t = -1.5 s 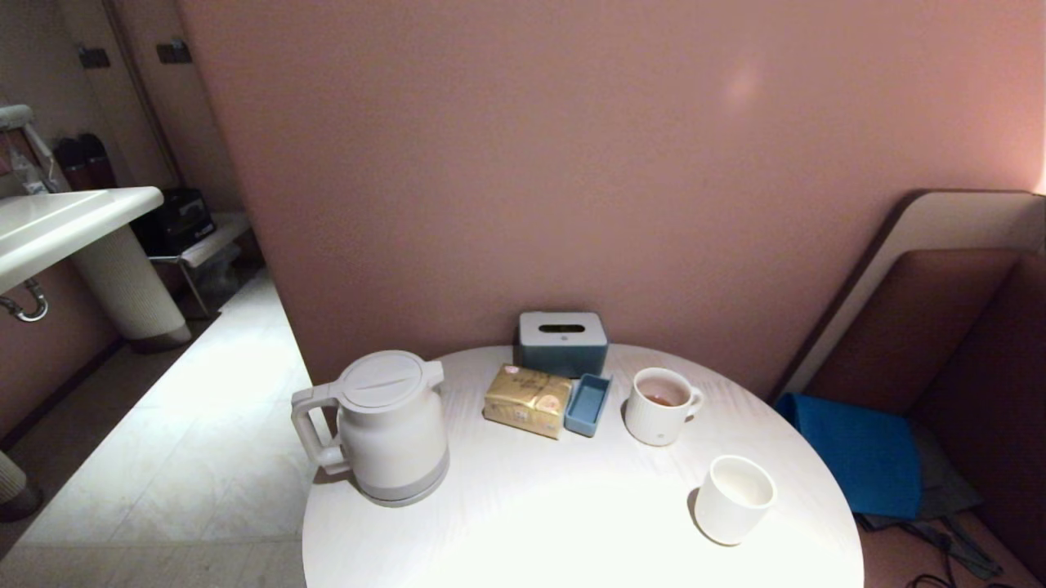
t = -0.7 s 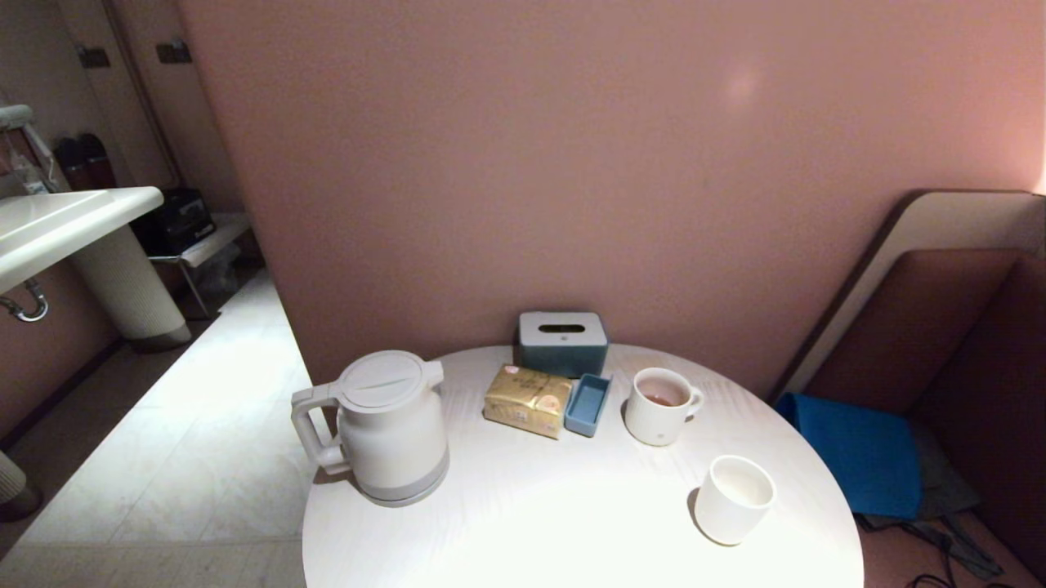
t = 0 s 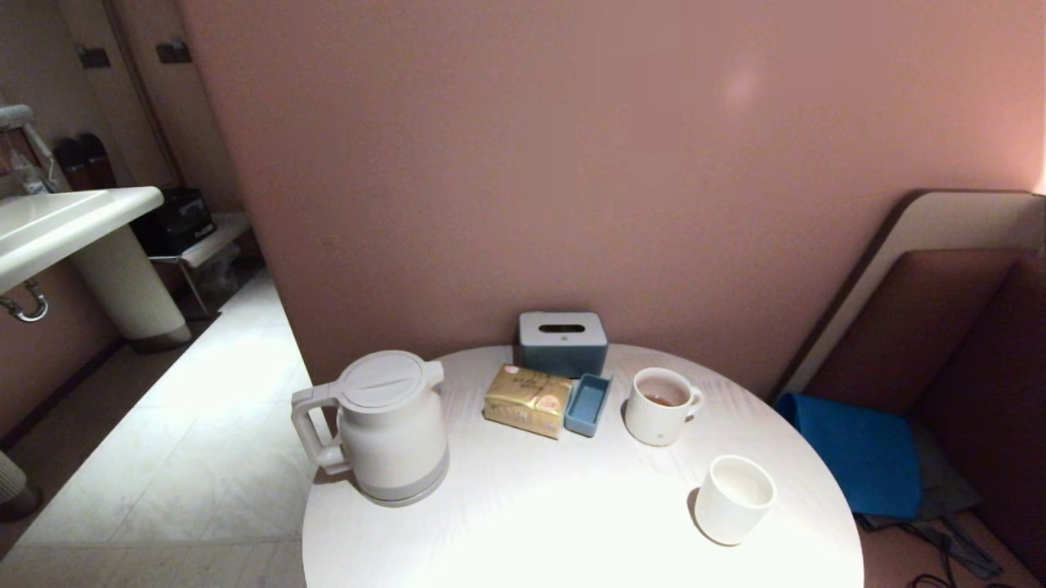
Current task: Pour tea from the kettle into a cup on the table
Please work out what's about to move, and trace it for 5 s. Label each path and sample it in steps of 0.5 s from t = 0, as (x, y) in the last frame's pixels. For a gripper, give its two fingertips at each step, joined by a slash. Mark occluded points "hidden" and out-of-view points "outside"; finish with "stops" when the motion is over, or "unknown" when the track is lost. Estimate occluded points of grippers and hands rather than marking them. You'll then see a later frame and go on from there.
black robot gripper: outside outside outside (191, 498)/(115, 484) (254, 492)/(181, 476) (318, 486)/(246, 468) (330, 467)/(264, 450) (335, 447)/(275, 432) (338, 426)/(285, 415) (340, 412)/(302, 406) (342, 410)/(321, 405)

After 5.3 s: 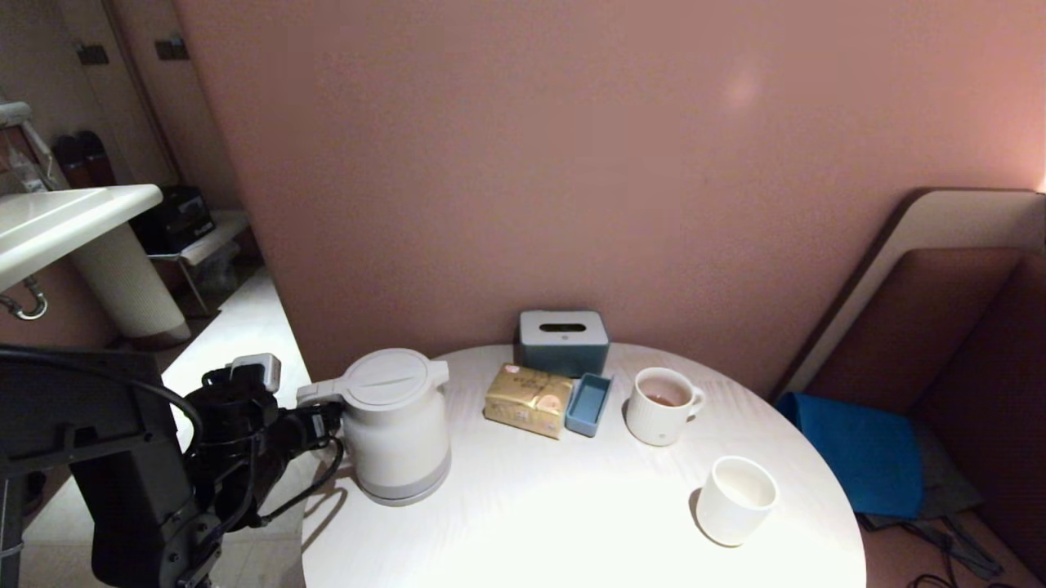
white electric kettle: (391, 425) (390, 425) (388, 422) (387, 417) (383, 400) (380, 371) (410, 337) (472, 330) (544, 345) (600, 368) (629, 377)
black robot gripper: (343, 410)/(329, 405) (335, 413)/(324, 407) (334, 409)/(323, 403) (337, 399)/(324, 393) (334, 379)/(321, 374) (328, 348)/(317, 344) (359, 305)/(346, 303) (425, 292)/(412, 289) (504, 305)/(491, 301) (568, 322)/(555, 317) (604, 330)/(591, 325)

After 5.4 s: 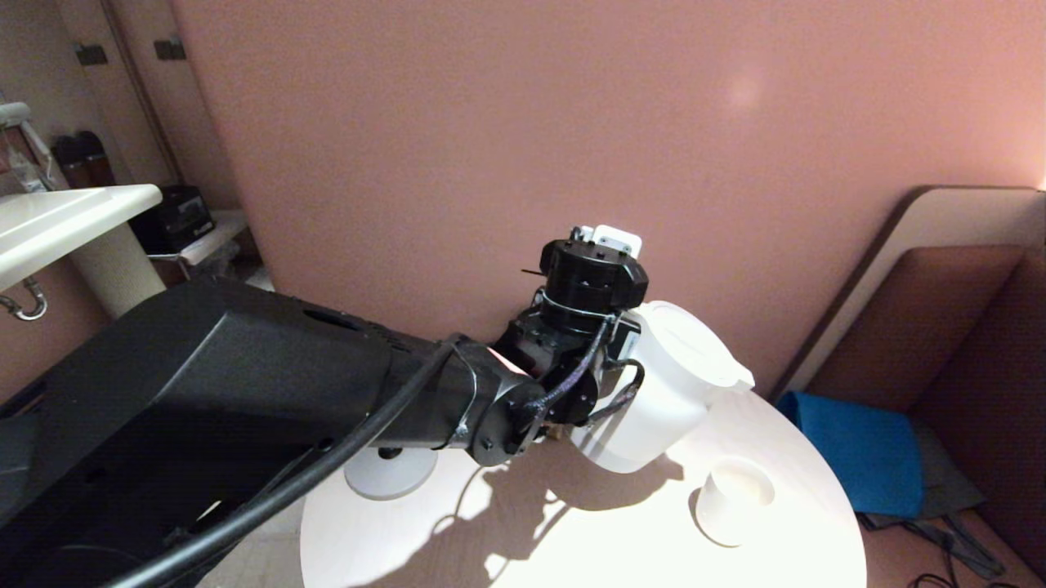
white electric kettle: (652, 384) (661, 397) (672, 403) (671, 403) (667, 405) (666, 407) (668, 412) stops
black robot gripper: (633, 336)/(619, 332) (647, 347)/(634, 341) (665, 352)/(652, 346) (670, 354)/(657, 347) (674, 357)/(661, 351) (679, 361)/(665, 355) (687, 367)/(674, 361) (695, 373)/(682, 366) (700, 373)/(687, 366) stops

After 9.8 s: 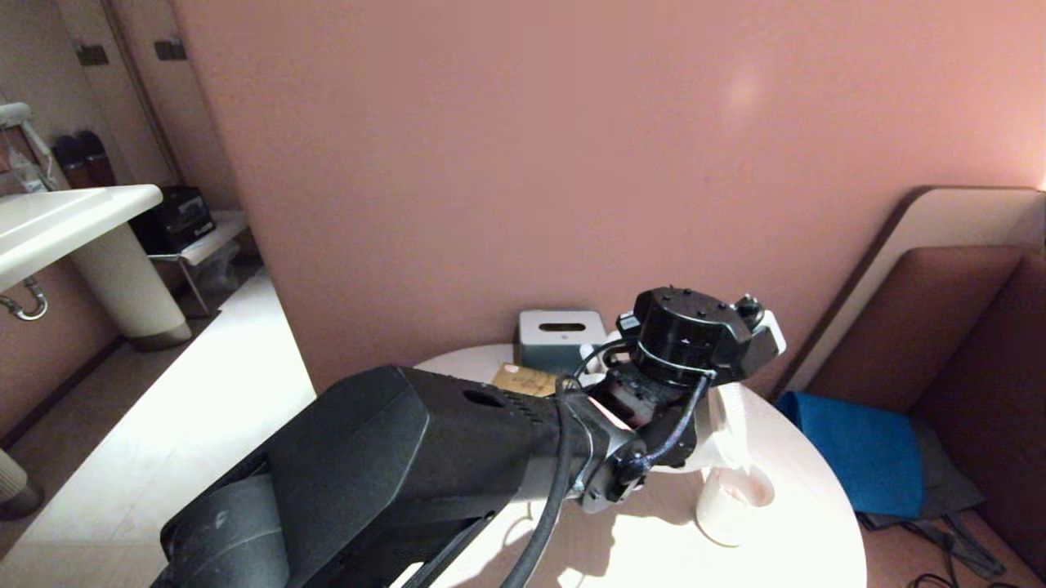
white electric kettle: (668, 405) (652, 402) (636, 398) (616, 395) (538, 395) (427, 388) (386, 380) (373, 382) (377, 396) (379, 409) (376, 413)
black robot gripper: (699, 364)/(686, 358) (669, 357)/(656, 350) (639, 350)/(626, 343) (604, 343)/(591, 336) (494, 341)/(481, 336) (366, 346)/(353, 341) (325, 353)/(313, 348) (320, 367)/(308, 362) (329, 382)/(316, 377) (332, 394)/(319, 389) (329, 405)/(315, 400)

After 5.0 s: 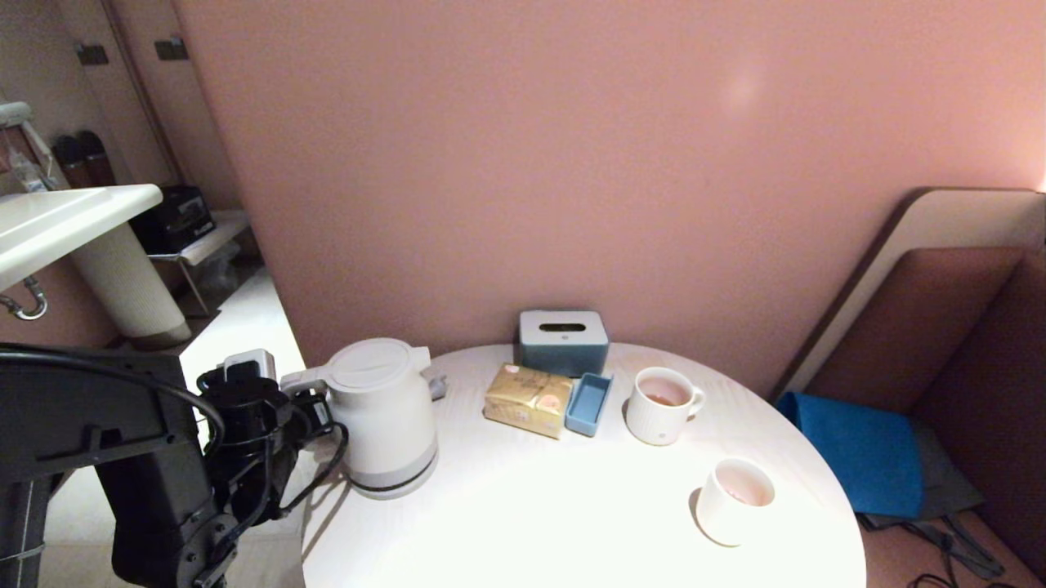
black robot gripper: (329, 405)/(315, 400) (327, 414)/(311, 408) (325, 414)/(286, 411) (321, 413)/(258, 414) (287, 412)/(199, 422) (216, 444)/(99, 464) outside outside outside outside outside

